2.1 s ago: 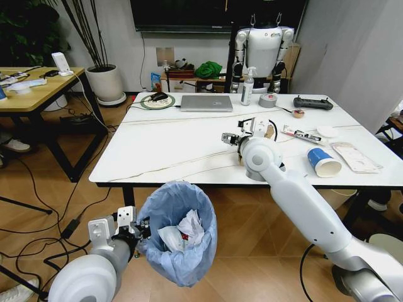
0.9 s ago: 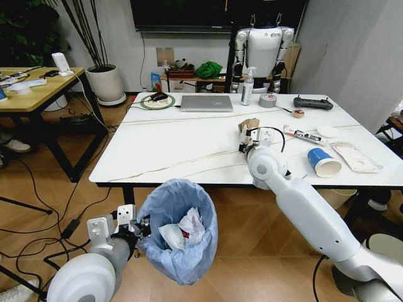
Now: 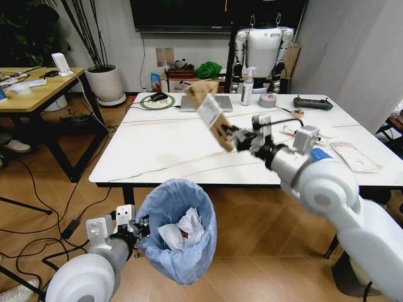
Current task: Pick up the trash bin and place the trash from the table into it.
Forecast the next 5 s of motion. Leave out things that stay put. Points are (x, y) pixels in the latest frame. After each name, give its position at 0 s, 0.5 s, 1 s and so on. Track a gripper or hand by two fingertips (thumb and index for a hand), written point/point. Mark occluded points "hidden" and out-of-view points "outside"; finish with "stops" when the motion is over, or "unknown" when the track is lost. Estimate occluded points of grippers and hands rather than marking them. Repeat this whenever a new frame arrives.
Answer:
trash bin with blue liner: (178, 232) (177, 231) (177, 230) (178, 230) (179, 230) (179, 230) (180, 234) (180, 238) (179, 239) (178, 241) (177, 242)
brown paper bag with label: (210, 115) (184, 152) (176, 187) (181, 207) (187, 223) (191, 229) (192, 232) (192, 237) (190, 238) stops
blue paper cup: (324, 163) (324, 163) (324, 163) (324, 163) (324, 163) (324, 163) (324, 163) (324, 163) (323, 163) (316, 163) (303, 163)
flat white and pink pouch: (356, 157) (356, 157) (356, 157) (356, 157) (356, 157) (356, 157) (356, 157) (356, 157) (354, 157) (347, 157) (336, 157)
long black and white wrapper: (304, 135) (304, 135) (304, 135) (304, 135) (304, 135) (304, 135) (304, 135) (304, 135) (303, 135) (297, 135) (287, 135)
robot's left gripper: (147, 219)/(147, 219) (146, 218)/(146, 218) (147, 218)/(147, 218) (147, 218)/(147, 218) (148, 218)/(148, 218) (149, 218)/(149, 218) (149, 221)/(149, 221) (149, 224)/(149, 224) (147, 226)/(148, 226) (147, 227)/(147, 227) (146, 229)/(146, 229)
robot's right gripper: (227, 125)/(227, 125) (209, 166)/(209, 166) (204, 203)/(204, 203) (209, 214)/(209, 214) (210, 210)/(206, 220) (225, 171)/(208, 191) (281, 135)/(254, 139) (312, 147)/(282, 146) (302, 159)/(273, 158) (306, 160)/(277, 159) (306, 161)/(277, 159)

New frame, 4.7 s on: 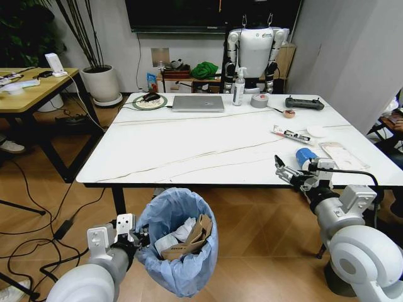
trash bin with blue liner: (178, 242) (177, 243) (177, 243) (176, 243) (176, 242) (176, 240) (176, 238) (176, 238) (175, 237) (176, 235) (178, 234)
brown paper bag with label: (189, 240) (189, 241) (188, 241) (188, 240) (187, 239) (187, 238) (188, 236) (188, 235) (187, 234) (188, 233) (190, 231)
blue paper cup: (311, 163) (297, 163) (283, 163) (271, 163) (268, 163) (269, 163) (269, 163) (270, 159) (252, 154) (213, 168) (187, 199)
flat white and pink pouch: (343, 157) (331, 157) (318, 157) (307, 157) stops
long black and white wrapper: (293, 135) (282, 135) (270, 135) (260, 135) stops
smartphone: (395, 120) (388, 121) (380, 121) (372, 121) stops
human hand: (395, 125)/(395, 121) (386, 126)/(387, 121) (377, 126)/(379, 121) (369, 126)/(371, 121) stops
robot's right gripper: (306, 160)/(277, 159) (306, 161)/(277, 159) (305, 163)/(277, 161) (303, 167)/(275, 165) (300, 173)/(274, 172) (298, 170)/(273, 169) (291, 163)/(277, 163) (283, 160)/(283, 160) (279, 155)/(279, 155) (226, 169)/(226, 169) (208, 190)/(208, 190)

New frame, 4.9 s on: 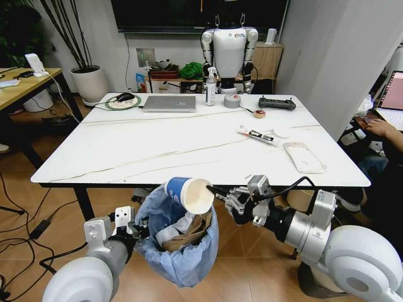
blue paper cup: (190, 194) (176, 215) (167, 228) (163, 231) (161, 233) (161, 233) (161, 234) (160, 234) (161, 232) stops
flat white and pink pouch: (305, 157) (305, 157) (305, 157) (305, 157) (301, 157) (291, 157) (280, 157) (275, 157) (275, 157) (276, 156) (276, 151)
long black and white wrapper: (258, 135) (258, 135) (258, 135) (258, 135) (255, 135) (246, 135) (237, 135) (232, 135) stops
smartphone: (371, 121) (371, 121) (371, 121) (371, 121) (368, 121) (362, 121) (355, 121) (351, 121) (356, 119) (376, 114) (379, 115)
human hand: (368, 126)/(370, 121) (368, 126)/(370, 121) (368, 126)/(370, 121) (368, 126)/(370, 121) (365, 126)/(367, 121) (359, 126)/(361, 121) (353, 125)/(355, 121) (349, 123)/(350, 120) (357, 115)/(352, 120) (377, 105)/(366, 111) (381, 111)/(372, 114)
robot's right gripper: (211, 186)/(211, 186) (208, 198)/(203, 202) (233, 172)/(217, 181) (277, 157)/(251, 160) (285, 161)/(258, 162) (285, 161)/(258, 162) (289, 159)/(263, 161) (292, 162)/(268, 164) (294, 165)/(272, 167) (288, 164)/(277, 165) (284, 163)/(283, 163)

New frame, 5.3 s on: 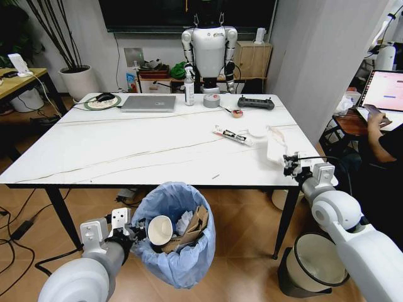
flat white and pink pouch: (276, 146) (242, 121) (197, 169) (197, 184) (198, 200) (198, 203) (195, 204) (197, 206) (195, 207) (193, 207) (192, 207)
human hand: (383, 114)/(370, 113) (383, 113)/(369, 112) (382, 112)/(370, 111) (381, 112)/(370, 112) (379, 112)/(370, 112) (375, 111)/(368, 112) stops
robot's right gripper: (284, 158)/(284, 158) (259, 140)/(259, 141) (228, 166)/(228, 167) (222, 197)/(222, 197) (220, 196)/(220, 201) (224, 183)/(218, 208) (236, 169)/(219, 195) (238, 187)/(215, 197) (239, 200)/(217, 206) (227, 204)/(218, 206) (221, 205)/(221, 205)

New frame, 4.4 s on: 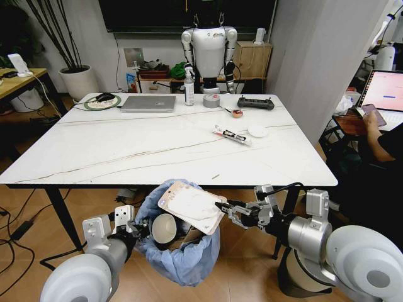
brown paper bag with label: (190, 230) (190, 229) (191, 229) (190, 228) (189, 227) (189, 226) (189, 226) (189, 225) stops
flat white and pink pouch: (193, 207) (192, 207) (191, 207) (190, 207) (189, 206) (188, 205) (188, 204) (186, 204) (184, 204) (184, 205) (176, 213)
robot's right gripper: (229, 204)/(217, 207) (221, 205)/(220, 205) (219, 204)/(219, 204) (219, 202)/(218, 202) (227, 202)/(214, 203) (227, 207)/(211, 206) (221, 206)/(216, 206) (219, 204)/(219, 204) (214, 201)/(214, 201) (222, 192)/(214, 192) (231, 186)/(211, 187)

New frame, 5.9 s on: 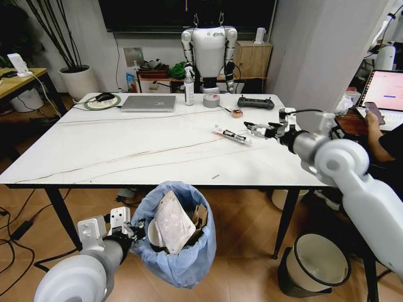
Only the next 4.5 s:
brown paper bag with label: (186, 231) (188, 232) (182, 229) (179, 228) (180, 226) (180, 226) (182, 227) (184, 227) (187, 228) (188, 228)
flat white and pink pouch: (174, 222) (174, 223) (168, 221) (165, 220) (166, 220) (166, 220) (168, 220) (170, 220) (172, 220) (174, 220)
long black and white wrapper: (232, 135) (232, 135) (232, 135) (232, 135) (235, 134) (238, 127) (229, 128) (213, 150) (197, 172) (188, 185)
robot's right gripper: (267, 126)/(246, 126) (252, 118)/(233, 119) (231, 126)/(213, 128) (244, 136)/(229, 138) (246, 140)/(237, 141) (244, 138)/(244, 138) (233, 132)/(233, 132) (201, 163)/(201, 163) (208, 182)/(208, 182) (213, 189)/(213, 190)

